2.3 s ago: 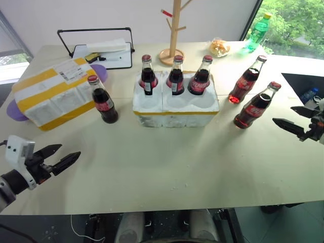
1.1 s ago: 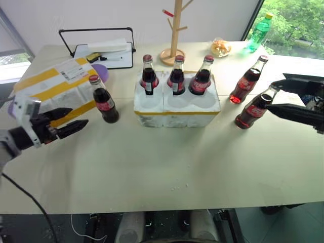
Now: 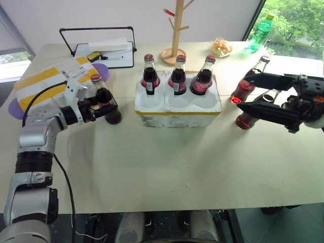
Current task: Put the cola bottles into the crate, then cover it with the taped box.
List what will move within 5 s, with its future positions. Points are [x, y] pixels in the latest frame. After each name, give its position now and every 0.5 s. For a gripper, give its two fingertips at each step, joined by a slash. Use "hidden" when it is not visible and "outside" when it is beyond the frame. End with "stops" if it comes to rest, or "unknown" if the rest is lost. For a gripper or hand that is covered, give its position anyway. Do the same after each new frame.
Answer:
glass cola bottle: [107, 102] [114, 73] [138, 67] [150, 87] [151, 95] [152, 96] [152, 96] [151, 96] [149, 97] [145, 97] [145, 97]
glass cola bottle: [257, 108] [257, 108] [258, 108] [259, 108] [259, 109] [260, 109] [260, 109] [260, 109] [258, 107] [257, 85] [202, 65]
left gripper: [107, 95]/[117, 106] [117, 68]/[127, 81] [141, 64]/[149, 79] [153, 80]/[159, 97] [143, 81]/[147, 101] [138, 90]/[139, 115] [152, 101]/[155, 126] [158, 104]/[162, 128] [160, 103]/[164, 127] [156, 99]/[163, 123] [140, 91]/[149, 112]
right gripper: [244, 78]/[236, 105] [241, 81]/[233, 106] [240, 84]/[230, 107] [239, 88]/[226, 109] [246, 93]/[230, 113] [263, 112]/[244, 127] [275, 115]/[255, 121] [275, 111]/[255, 113] [264, 104]/[247, 107] [257, 81]/[241, 88] [202, 64]/[186, 71]

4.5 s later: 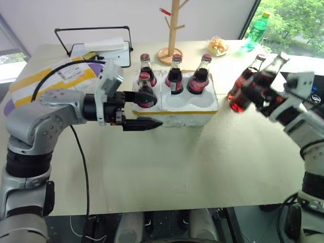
glass cola bottle: [257, 85] [202, 65] [183, 78] [174, 91] [176, 97] stops
glass cola bottle: [245, 80] [245, 80] [242, 80] [242, 80] [245, 80] [245, 80] [243, 80] [243, 80] [241, 78] [228, 70] [218, 68]
left gripper: [156, 99]/[163, 123] [140, 91]/[149, 112] [140, 90]/[149, 112] [143, 90]/[151, 113] [152, 90]/[159, 114] [159, 88]/[166, 112] [159, 87]/[165, 112] [155, 85]/[163, 110] stops
right gripper: [257, 81]/[241, 88] [202, 64]/[186, 71] [183, 78]/[169, 87] [174, 85]/[161, 99] [219, 92]/[201, 101] [258, 90]/[238, 93] [257, 80]/[239, 84] [250, 77]/[234, 82] [243, 77]/[229, 81] [229, 70]/[214, 77] [217, 69]/[202, 78]

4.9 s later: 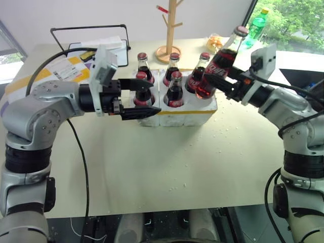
glass cola bottle: [220, 65] [210, 80] [204, 90] [203, 94] [204, 96] stops
white foam box with yellow tape: [53, 93] [53, 93] [53, 93] [53, 93] [55, 92] [57, 91] [57, 88] [66, 78] [105, 42] [148, 19] [183, 49]
left gripper: [153, 85]/[161, 109] [153, 85]/[161, 109] [131, 92]/[140, 113] [76, 109]/[90, 121] [33, 122]/[46, 130] [20, 118]/[27, 128] [23, 105]/[30, 113] [29, 95]/[35, 101] [53, 56]/[58, 64] [83, 27]/[86, 36] [120, 41]/[120, 49]
right gripper: [220, 66]/[204, 75] [209, 79]/[195, 91] [209, 78]/[200, 92] [228, 53]/[223, 71] [229, 46]/[228, 68] [220, 56]/[219, 81] [233, 52]/[228, 78] [238, 53]/[231, 79] [240, 68]/[232, 90] [243, 80]/[234, 100] [248, 81]/[237, 101]

